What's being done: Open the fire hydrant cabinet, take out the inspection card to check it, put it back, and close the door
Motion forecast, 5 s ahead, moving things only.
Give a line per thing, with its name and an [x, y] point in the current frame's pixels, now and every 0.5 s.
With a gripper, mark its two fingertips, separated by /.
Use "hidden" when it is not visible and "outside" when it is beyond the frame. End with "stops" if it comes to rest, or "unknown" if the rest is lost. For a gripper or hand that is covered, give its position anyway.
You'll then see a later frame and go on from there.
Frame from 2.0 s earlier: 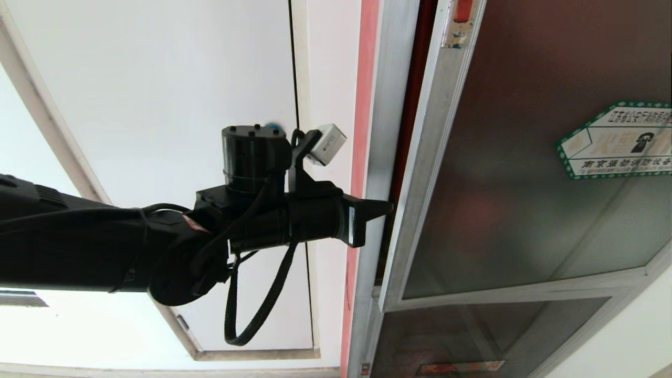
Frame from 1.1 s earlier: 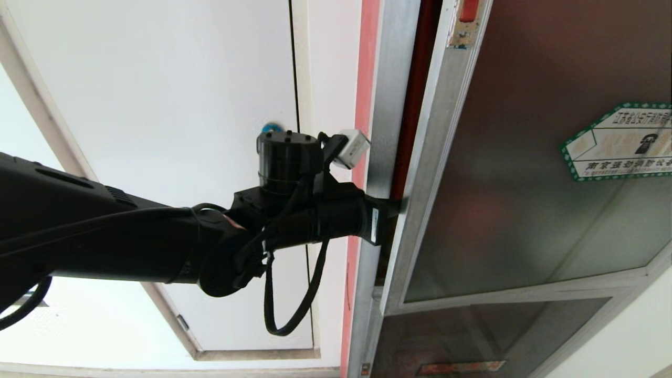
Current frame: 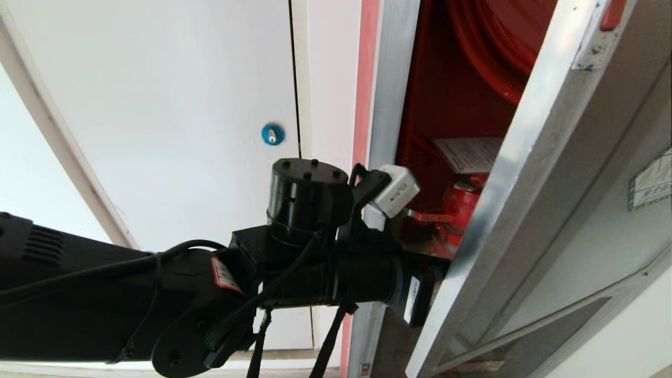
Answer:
frosted glass cabinet door: [581, 205] [608, 276] [628, 314] [639, 326] [646, 328] [649, 327] [644, 325] [641, 325] stops
left gripper: [462, 269]/[462, 274] [517, 318]/[517, 324] [573, 356]/[573, 361] [604, 374]/[604, 377] outside outside outside outside [291, 269]/[291, 275] [157, 260]/[159, 265] outside

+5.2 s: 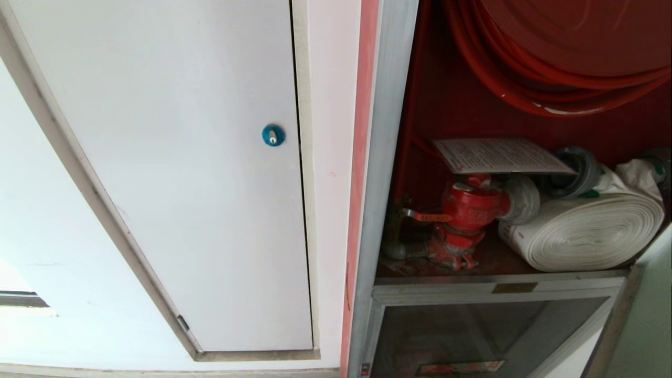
frosted glass cabinet door: [637, 325] [637, 325] [637, 325] [637, 325] [637, 325] [637, 325] [623, 289] [602, 234] [579, 164] [544, 126] [519, 112]

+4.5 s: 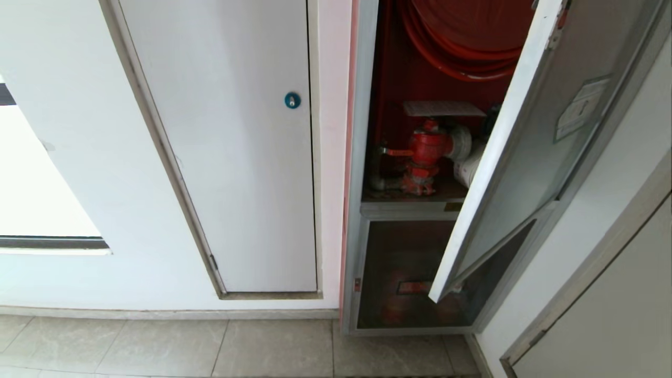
frosted glass cabinet door: [542, 124] [517, 111] stops
right gripper: outside outside outside outside outside outside outside outside [564, 164]/[565, 159] [489, 133]/[491, 128] [442, 118]/[445, 113]

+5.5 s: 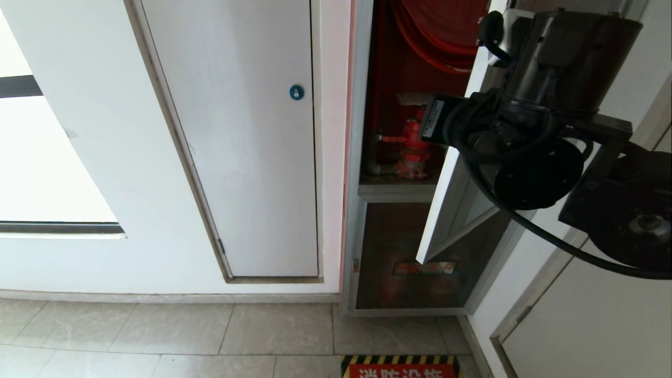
frosted glass cabinet door: [518, 109] [518, 109] [518, 109] [518, 109] [518, 109] [524, 110] [538, 112] [550, 118] [561, 129] [585, 139] [597, 148]
right gripper: [437, 112]/[441, 109] [431, 102]/[435, 99] [428, 102]/[432, 99] [434, 100]/[438, 98] [446, 98]/[450, 96] [462, 99]/[466, 98] [485, 100]/[489, 99] [507, 100]/[511, 99] [537, 96]/[541, 95] [572, 99]/[577, 98] [604, 103]/[608, 102]

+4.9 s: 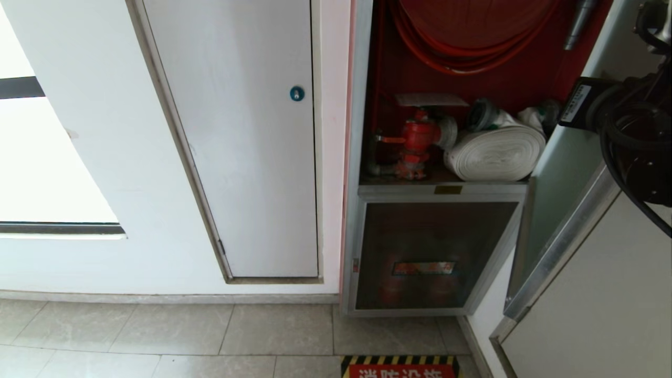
frosted glass cabinet door: [595, 146] [601, 152] [604, 156] [607, 160] [610, 165] [614, 169] [618, 172] [621, 171] [623, 167] [624, 161] [625, 156]
right gripper: [598, 103]/[603, 102] [619, 104]/[623, 103] [635, 111]/[639, 110] [645, 117]/[649, 116] outside outside outside outside outside outside outside

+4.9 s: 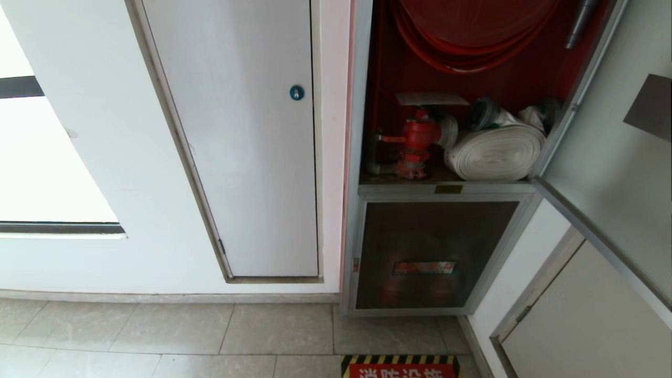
frosted glass cabinet door: [625, 156] [625, 156] [625, 156] [625, 156] [625, 156] [625, 156] [625, 156] [625, 156] [626, 159] [632, 173] [641, 202]

